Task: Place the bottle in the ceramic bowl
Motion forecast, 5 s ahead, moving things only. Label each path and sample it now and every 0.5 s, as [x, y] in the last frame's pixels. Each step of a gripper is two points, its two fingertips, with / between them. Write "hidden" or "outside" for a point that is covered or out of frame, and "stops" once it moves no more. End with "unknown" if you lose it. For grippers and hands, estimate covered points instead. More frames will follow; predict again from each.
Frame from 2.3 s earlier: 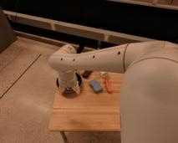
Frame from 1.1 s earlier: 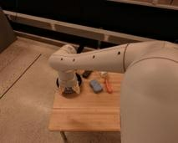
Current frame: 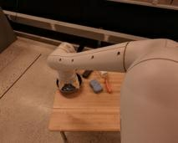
robot's right gripper: [61, 87]/[79, 86] [55, 79]/[73, 75] [55, 93]/[70, 82] [56, 88]/[70, 77] [77, 74]/[91, 67] [88, 73]/[103, 70] [101, 61]/[117, 59] [104, 59]/[118, 59] [95, 65]/[108, 62] [98, 66]/[110, 62] [99, 67]/[109, 63]

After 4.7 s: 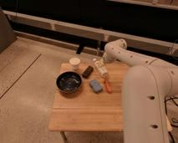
small white bottle: [101, 68] [101, 68] [100, 68] [100, 68] [100, 68] [99, 60] [94, 47] [83, 52] [76, 63] [73, 71] [71, 74]
robot's right gripper: [99, 66]/[110, 62] [98, 69]/[108, 64] [97, 73]/[107, 68] [99, 75]/[109, 71] [103, 72]/[104, 72] [102, 62]/[103, 62] [99, 55]/[100, 54] [88, 63]/[89, 62] [83, 71]/[84, 71] [79, 76]/[80, 75] [76, 78]/[76, 77]

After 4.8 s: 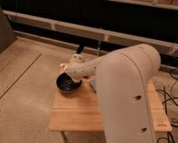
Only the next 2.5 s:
small white bottle: [71, 74] [70, 75] [69, 77] [69, 77] [70, 78] [69, 79]
robot's right gripper: [77, 77]/[78, 76] [74, 79]/[75, 78] [73, 81]/[75, 79] [70, 85]/[78, 76] [70, 85]/[79, 75] [70, 84]/[79, 75]

